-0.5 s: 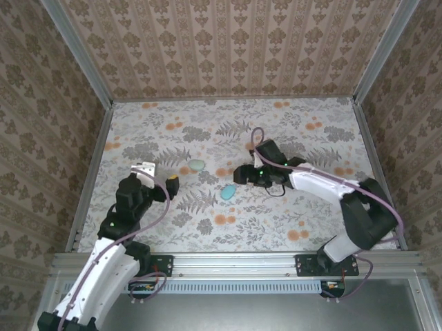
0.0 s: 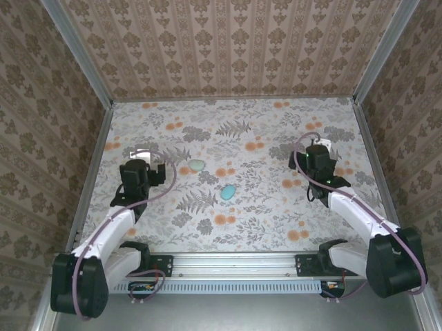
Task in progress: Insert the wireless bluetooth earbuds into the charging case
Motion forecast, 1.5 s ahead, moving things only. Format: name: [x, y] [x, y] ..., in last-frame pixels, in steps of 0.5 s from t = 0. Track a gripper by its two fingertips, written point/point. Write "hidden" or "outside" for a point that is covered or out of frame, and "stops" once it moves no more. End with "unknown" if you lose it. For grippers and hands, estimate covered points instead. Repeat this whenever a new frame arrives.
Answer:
robot's right gripper: [296, 155]/[321, 160] [306, 151]/[331, 155] [299, 156]/[323, 157] [298, 154]/[322, 155]

